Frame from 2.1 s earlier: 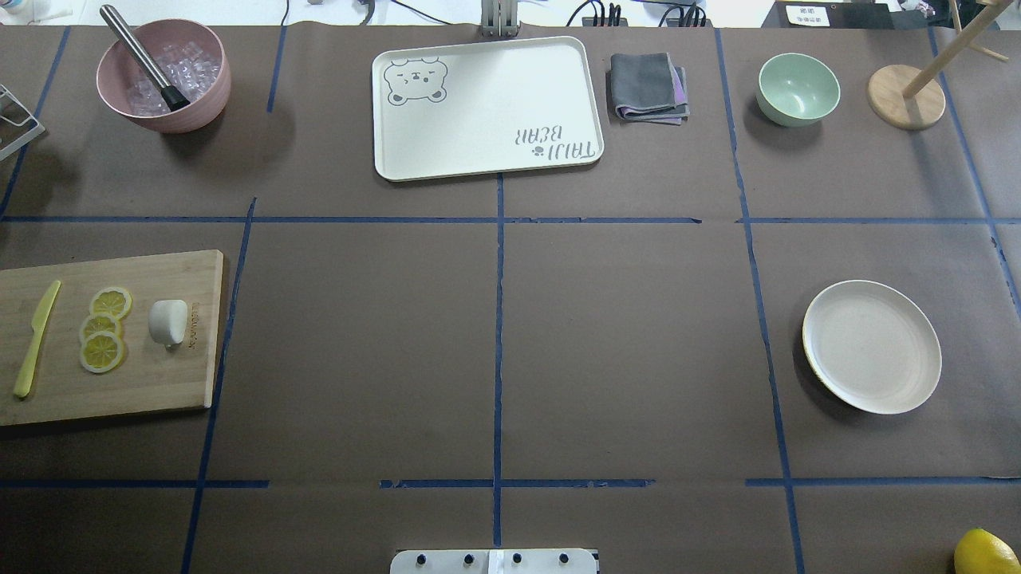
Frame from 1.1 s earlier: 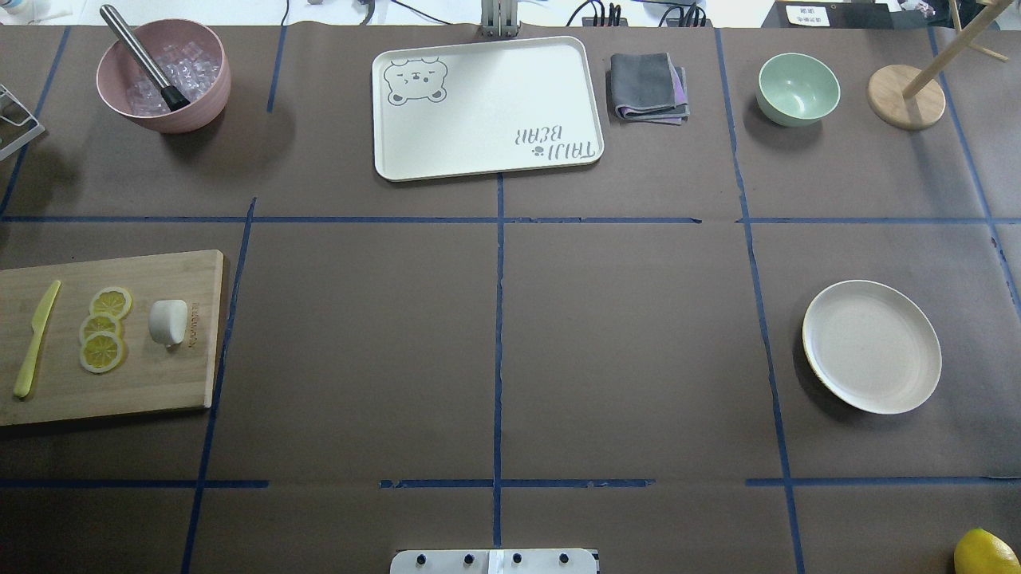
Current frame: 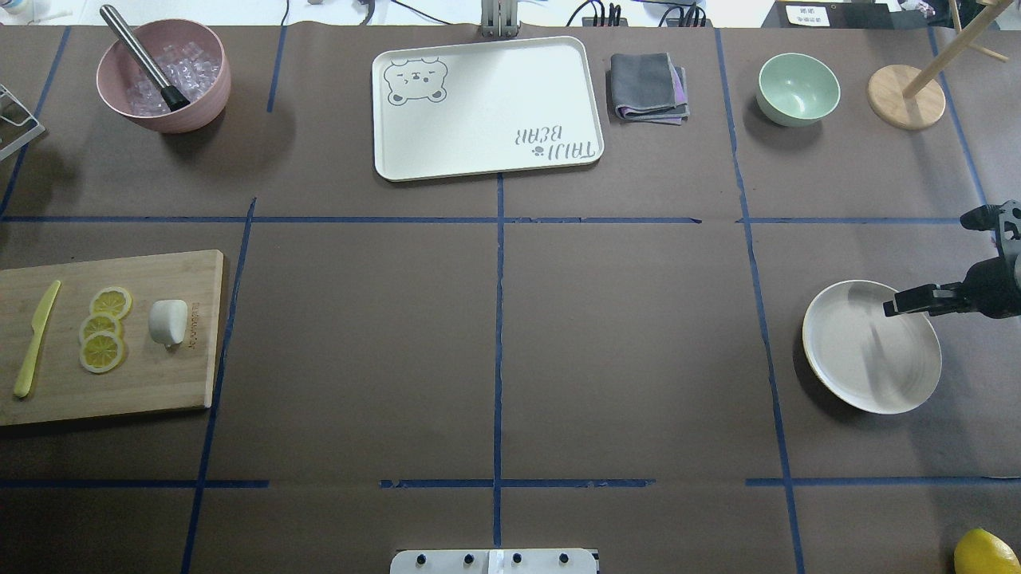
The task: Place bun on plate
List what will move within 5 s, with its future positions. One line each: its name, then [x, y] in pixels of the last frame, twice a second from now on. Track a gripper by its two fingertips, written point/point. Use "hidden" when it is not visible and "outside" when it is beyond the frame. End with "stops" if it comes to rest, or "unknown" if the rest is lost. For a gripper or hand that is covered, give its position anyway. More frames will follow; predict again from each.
round white plate: [871, 346] [861, 334] [839, 318] [761, 287] [636, 257] [522, 278] [495, 309] stops
robot's right gripper: [885, 308]/[930, 307] [902, 319]/[913, 319] [900, 315]/[903, 315] [840, 278]/[842, 278] [689, 250]/[691, 250] [585, 278]/[587, 278] [559, 309]/[561, 309] [552, 306]/[569, 308] [618, 239]/[670, 243] [825, 172]/[880, 162] outside

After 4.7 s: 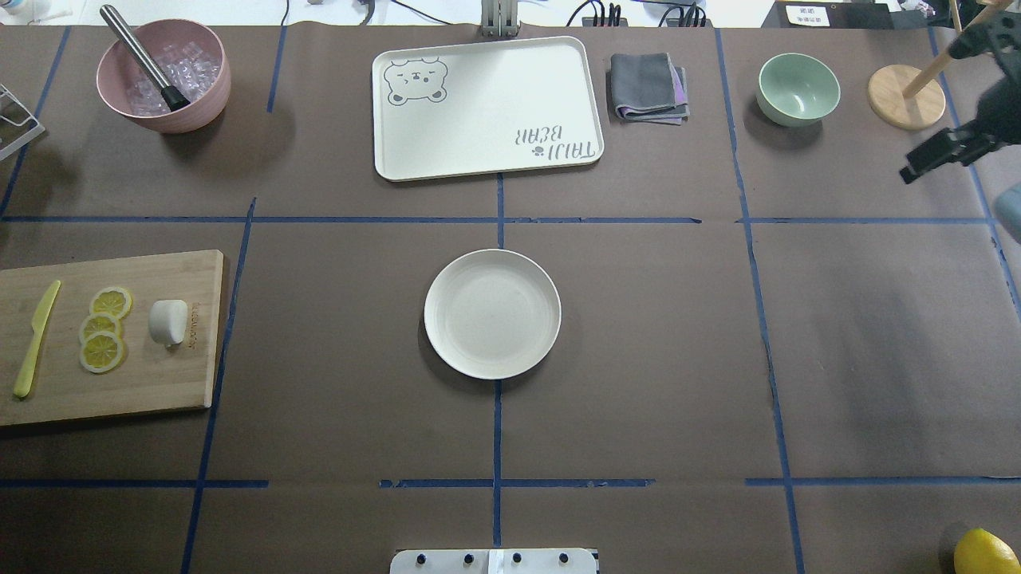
white bun: [168, 322] [168, 322] [168, 322] [168, 322] [168, 322] [168, 322] [168, 322] [171, 320] [197, 307] [304, 289] [423, 294]
robot's left gripper: outside outside outside outside [63, 279]/[124, 282] [137, 320]/[196, 323] [138, 328]/[195, 330] [160, 332]/[184, 333] [193, 320]/[200, 320] [306, 291]/[313, 291] [445, 299]/[451, 298]
robot's right gripper: [901, 178]/[955, 163] outside outside stops

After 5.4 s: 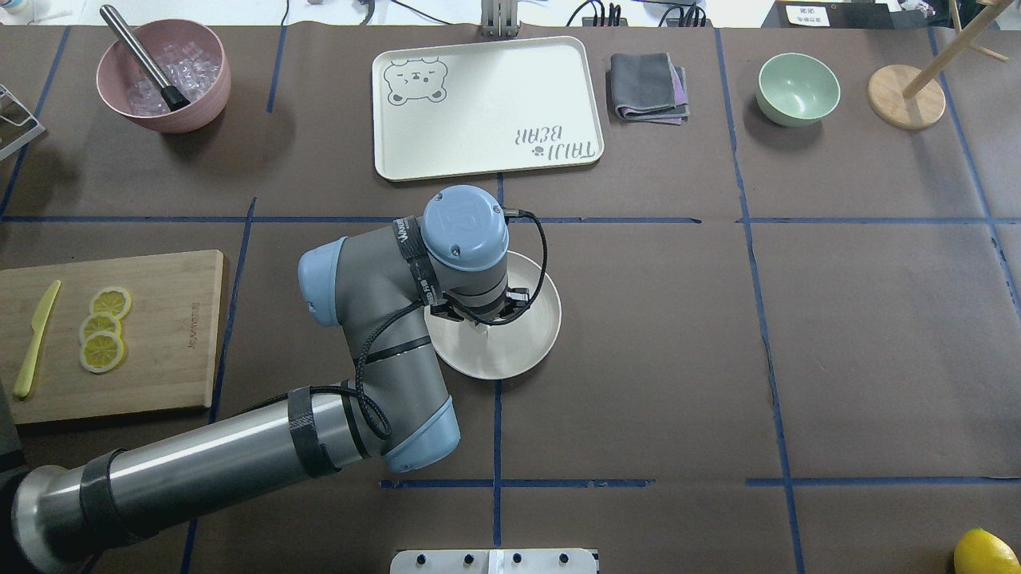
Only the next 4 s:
robot's left gripper: [479, 317]/[487, 316] [483, 325]/[509, 324] [465, 308]/[523, 306] [388, 270]/[448, 272] [187, 227]/[245, 239] outside/[14, 222] outside outside outside

